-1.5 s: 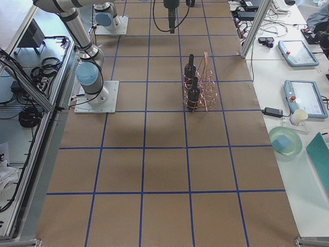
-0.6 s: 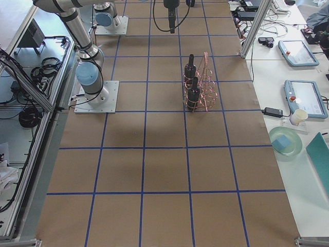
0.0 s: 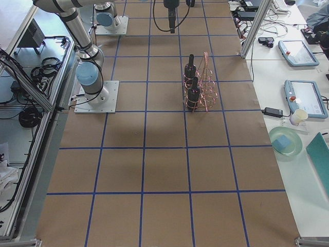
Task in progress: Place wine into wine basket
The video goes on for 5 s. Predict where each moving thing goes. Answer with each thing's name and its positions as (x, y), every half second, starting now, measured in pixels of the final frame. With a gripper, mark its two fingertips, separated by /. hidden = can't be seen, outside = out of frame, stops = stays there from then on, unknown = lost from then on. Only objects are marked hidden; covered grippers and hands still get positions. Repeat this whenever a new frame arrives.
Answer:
dark wine bottle: (191, 1) (191, 1) (191, 1) (191, 1) (191, 1) (191, 1) (191, 1) (191, 1) (192, 1) (194, 1) (190, 8)

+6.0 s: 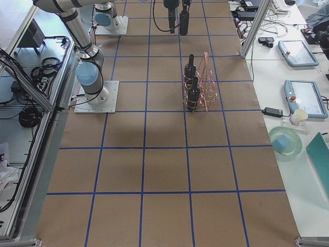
dark wine bottle: (184, 22) (176, 24) (173, 25) (170, 26) (169, 27) stops
robot's left gripper: (184, 8)/(185, 10) (177, 12)/(177, 14) (174, 14)/(174, 16) (172, 13)/(172, 16) (171, 14)/(171, 16) (171, 15)/(171, 17) (170, 14)/(171, 17) (168, 8)/(170, 14) outside outside outside

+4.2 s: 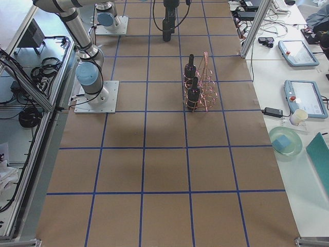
robot's right gripper: (173, 23)/(173, 33) (173, 22)/(173, 33) (173, 22)/(172, 33) (173, 22)/(172, 33) (172, 22)/(172, 33) (173, 14)/(170, 24) (175, 5)/(169, 14) (176, 6)/(171, 14) (176, 6)/(172, 14) (174, 7)/(170, 15) (171, 9)/(168, 16)

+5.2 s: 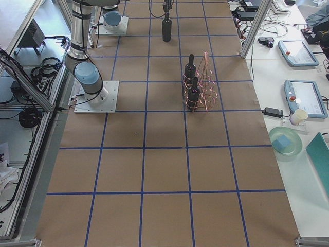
dark wine bottle: (167, 28) (167, 28) (166, 28) (166, 30) (167, 43) (168, 56) (179, 63) (187, 67) (190, 70) (194, 72) (194, 75)
robot's right gripper: (170, 10)/(168, 16) (169, 13)/(168, 16) (167, 13)/(167, 16) (169, 13)/(169, 15) (170, 21)/(170, 24) (172, 37)/(173, 41) (183, 44)/(184, 48) (194, 49)/(196, 53) (197, 52)/(199, 56) (198, 54)/(199, 58) (199, 57)/(200, 61)

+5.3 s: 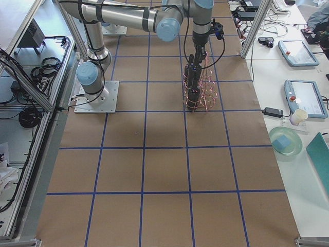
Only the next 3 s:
dark wine bottle: (194, 76) (194, 80) (193, 83) stops
robot's right gripper: (198, 59)/(199, 63) (198, 65)/(199, 70) (199, 70)/(201, 74) (197, 61)/(200, 71) (180, 37)/(182, 49) (172, 25)/(172, 35) (174, 25)/(174, 35)

